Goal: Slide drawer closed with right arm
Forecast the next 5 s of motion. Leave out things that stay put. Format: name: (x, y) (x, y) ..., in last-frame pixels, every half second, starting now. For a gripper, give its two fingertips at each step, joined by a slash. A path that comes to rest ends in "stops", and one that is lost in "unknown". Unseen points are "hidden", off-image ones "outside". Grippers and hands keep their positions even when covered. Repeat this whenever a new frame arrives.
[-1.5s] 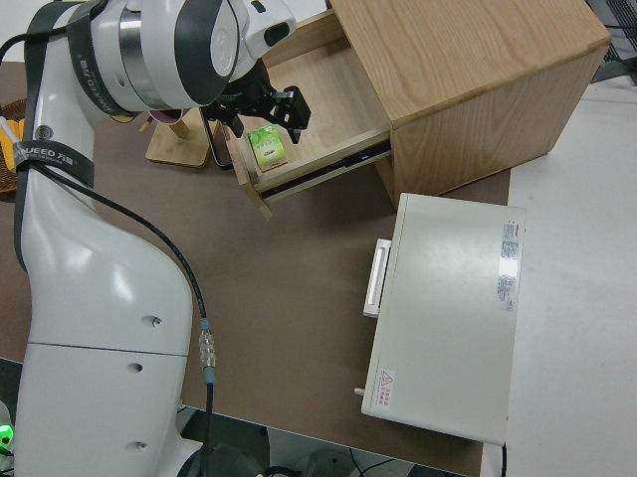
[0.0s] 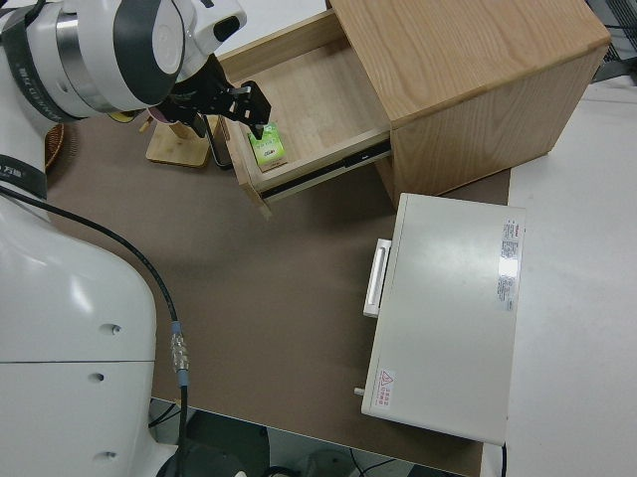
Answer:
wooden drawer with black handle: (294, 111) (294, 111) (294, 111) (294, 111) (294, 111) (294, 111) (294, 111) (314, 103) (335, 95) (372, 79) (394, 70)
small green box: (267, 146) (267, 146) (267, 146) (267, 146) (267, 146) (267, 146) (267, 146) (288, 138) (309, 129) (347, 114) hidden
black robot gripper: (202, 136)/(259, 138) (162, 152)/(192, 155) (130, 166)/(137, 169) (151, 167)/(158, 168) (172, 168)/(179, 167) (191, 168)/(199, 165) (203, 164)/(211, 160) (224, 157)/(233, 153) (246, 151)/(255, 147) (291, 140)/(300, 135) (319, 133)/(328, 128)

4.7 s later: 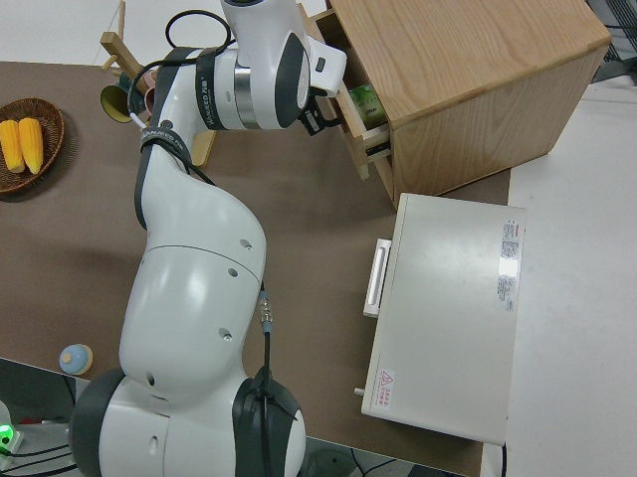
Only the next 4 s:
wooden drawer with black handle: (390, 72) (398, 68) (405, 65) (411, 63) stops
black robot gripper: (314, 134)/(322, 129) (323, 132)/(332, 127) (333, 131)/(342, 125) (330, 131)/(339, 125) (272, 140)/(279, 134) (231, 145)/(243, 140) (224, 142)/(252, 141) (217, 140)/(260, 142) (213, 138)/(266, 142)

